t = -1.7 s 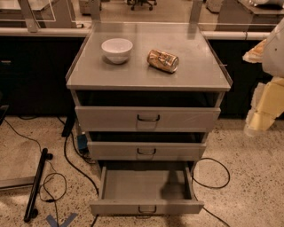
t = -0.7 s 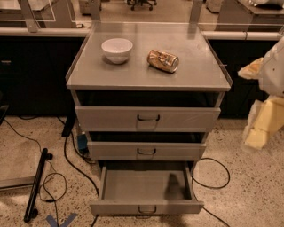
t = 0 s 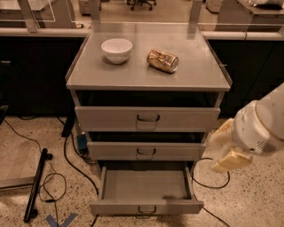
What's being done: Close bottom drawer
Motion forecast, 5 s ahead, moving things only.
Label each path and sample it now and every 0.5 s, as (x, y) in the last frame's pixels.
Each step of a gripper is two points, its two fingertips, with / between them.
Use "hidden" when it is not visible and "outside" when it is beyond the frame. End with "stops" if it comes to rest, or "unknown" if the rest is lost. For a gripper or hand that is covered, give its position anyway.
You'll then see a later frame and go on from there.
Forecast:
robot gripper with yellow fingers: (209, 141)/(212, 169) (201, 156)/(203, 170) (196, 163)/(197, 170) (193, 164)/(194, 171) (190, 166)/(190, 171) (184, 170)/(184, 175) (180, 176)/(180, 180) (177, 180)/(178, 184) (176, 188)/(177, 192) (176, 199)/(176, 203) (176, 211)/(176, 215)

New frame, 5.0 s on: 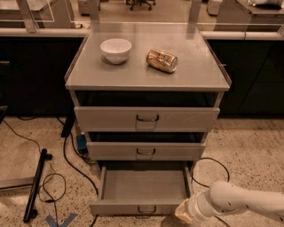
grey drawer with handle: (147, 188) (147, 188) (147, 188) (147, 188) (147, 188) (147, 188) (147, 188) (147, 188) (147, 186) (147, 181) (146, 173)
robot gripper with yellow fingers: (176, 211)/(176, 215) (177, 214)/(178, 218) (177, 215)/(177, 219) (175, 216)/(175, 219) (175, 216)/(175, 219) (177, 213)/(177, 217) (177, 210)/(177, 214) (177, 210)/(177, 213) (180, 205)/(174, 219) (179, 197)/(169, 220) (170, 187)/(163, 203)

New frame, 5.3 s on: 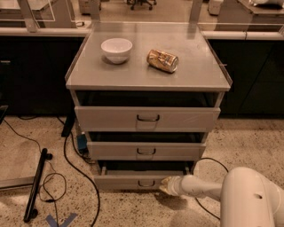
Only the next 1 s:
robot gripper with yellow fingers: (162, 181)/(159, 188) (164, 178)/(159, 192) (169, 172)/(157, 200)

